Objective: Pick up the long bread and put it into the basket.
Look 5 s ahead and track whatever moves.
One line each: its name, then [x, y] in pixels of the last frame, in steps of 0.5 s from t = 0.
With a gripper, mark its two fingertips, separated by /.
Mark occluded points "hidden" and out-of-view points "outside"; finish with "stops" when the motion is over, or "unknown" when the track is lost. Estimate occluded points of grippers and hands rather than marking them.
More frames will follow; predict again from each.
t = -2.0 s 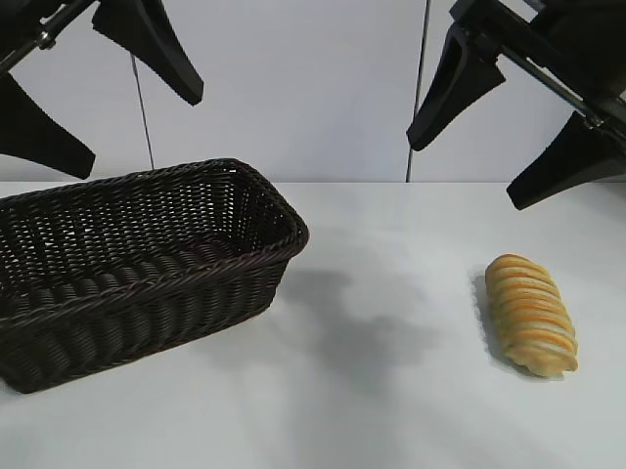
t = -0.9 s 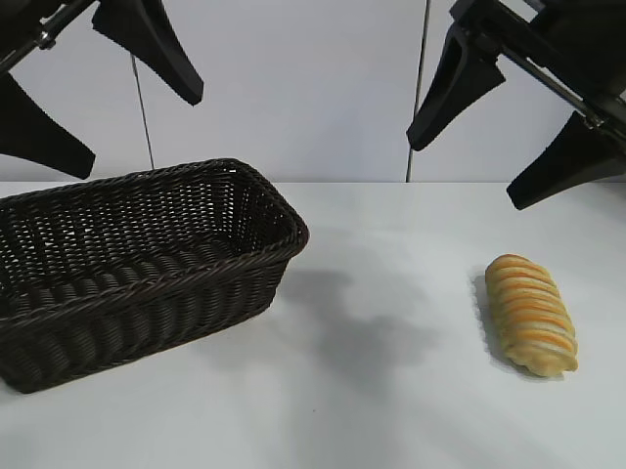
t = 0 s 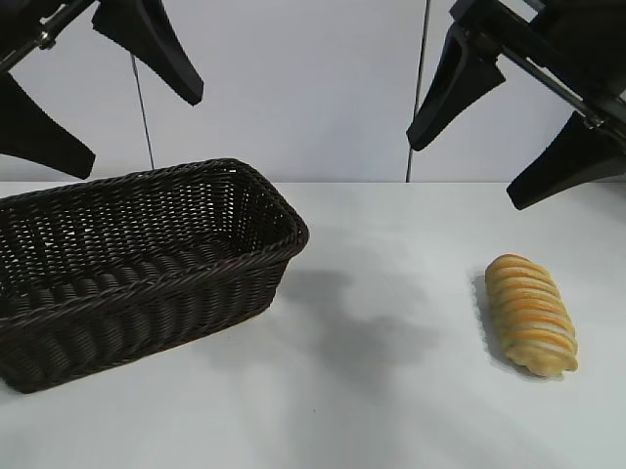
dark wicker basket: [133, 272] [133, 272] [133, 272] [133, 272] [133, 272] [133, 272] [133, 272] [133, 272] [139, 270] [150, 265] [162, 256]
left gripper: [197, 101]/[88, 172] [198, 97]/[90, 169] [153, 137]/[31, 187] [54, 177]/[5, 198] [32, 214]/[0, 231] [29, 250]/[0, 269] [32, 280]/[0, 302] [50, 293]/[0, 318] [35, 309]/[0, 325] [21, 312]/[1, 320] [29, 298]/[13, 304]
right gripper: [414, 147]/[514, 204] [414, 147]/[514, 204] [414, 147]/[514, 204] [415, 152]/[517, 211] [417, 156]/[519, 216] [418, 160]/[522, 220] [419, 163]/[524, 225] [421, 167]/[526, 229] stops

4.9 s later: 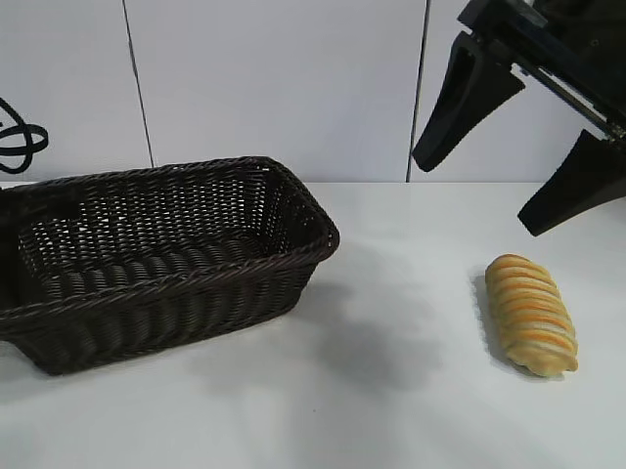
dark wicker basket: [154, 263] [188, 234] [223, 204] [254, 229] [260, 269] [258, 278] stops
left gripper: [20, 309]/[4, 315] [58, 262]/[42, 269] [97, 216]/[80, 224] [126, 244]/[110, 252] [136, 278]/[119, 286] [153, 278]/[95, 291] [167, 245]/[80, 269] [140, 199]/[48, 222] [96, 151]/[4, 170] [51, 133]/[0, 150] [5, 117]/[0, 133]

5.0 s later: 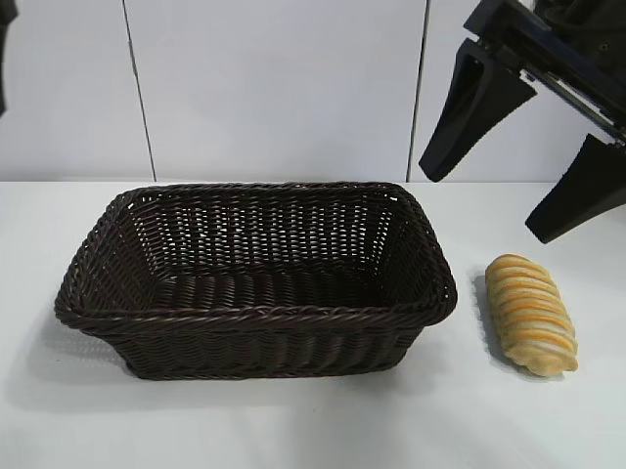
right gripper: [428, 178]/[535, 237] [428, 179]/[535, 238] [429, 179]/[536, 238] [429, 179]/[536, 239] [429, 180]/[536, 239] [429, 180]/[536, 239] [429, 180]/[536, 239] [430, 180]/[535, 239] [428, 177]/[532, 233] [445, 176]/[549, 216] [489, 215]/[599, 228]

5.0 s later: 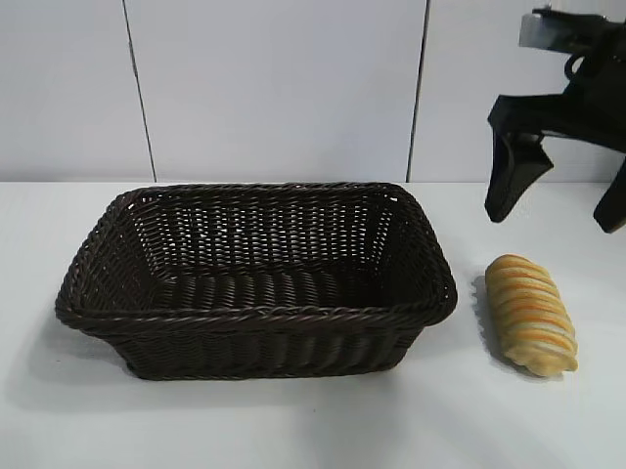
long ridged bread: [530, 316] [530, 316] [530, 316] [535, 311] [555, 197] [515, 167] [426, 153] [299, 162] [269, 185] [267, 243] [276, 274]
right gripper: [494, 221]/[604, 231] [487, 290]/[588, 290] [501, 304]/[571, 303] [538, 310]/[556, 304] [557, 192]/[575, 187] [519, 159]/[537, 157] [428, 146]/[446, 143] [304, 160]/[320, 154] [284, 188]/[297, 178] [280, 245]/[292, 235] [267, 259]/[300, 235]

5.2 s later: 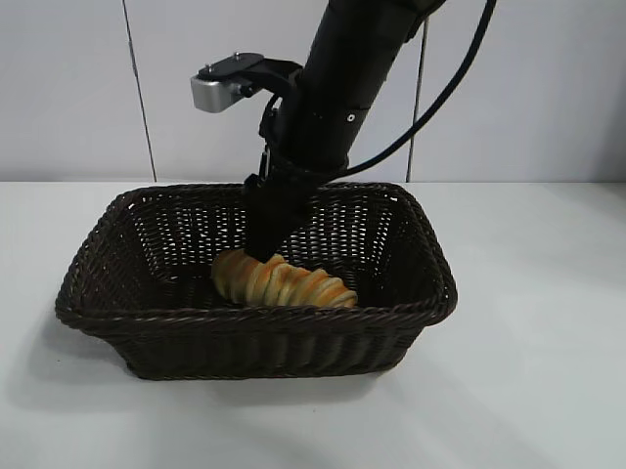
right gripper: [259, 261]/[305, 228] [262, 196]/[329, 173] [373, 143]/[458, 121] [493, 118]/[583, 104] outside outside outside outside outside outside outside

